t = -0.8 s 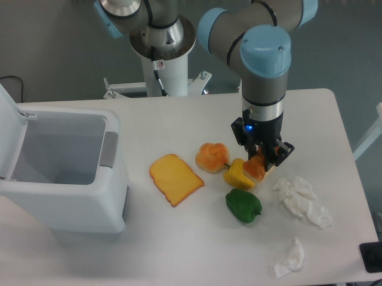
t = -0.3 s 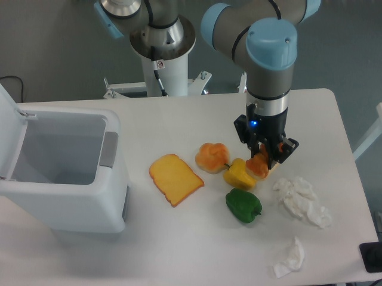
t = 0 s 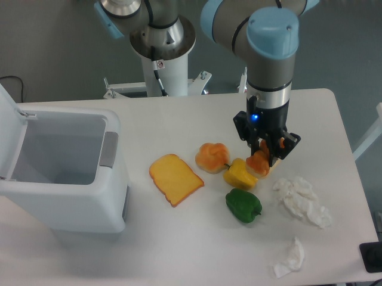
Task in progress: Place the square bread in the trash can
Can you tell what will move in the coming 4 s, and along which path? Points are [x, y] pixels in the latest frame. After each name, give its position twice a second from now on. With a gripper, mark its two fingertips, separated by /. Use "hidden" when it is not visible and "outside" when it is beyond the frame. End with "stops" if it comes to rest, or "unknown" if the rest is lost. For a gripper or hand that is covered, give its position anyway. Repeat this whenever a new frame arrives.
orange-topped square bread loaf: [264, 159] [264, 155] [234, 154] [165, 145] [97, 136] [52, 134] [74, 191] hidden hidden
gripper: [273, 164]/[256, 155] [276, 161]/[257, 154] [246, 157]/[223, 154] [185, 144]/[161, 143] [111, 137]/[86, 132] [66, 136]/[42, 128] [67, 137]/[31, 124] [69, 136]/[31, 122] [125, 144]/[81, 130]

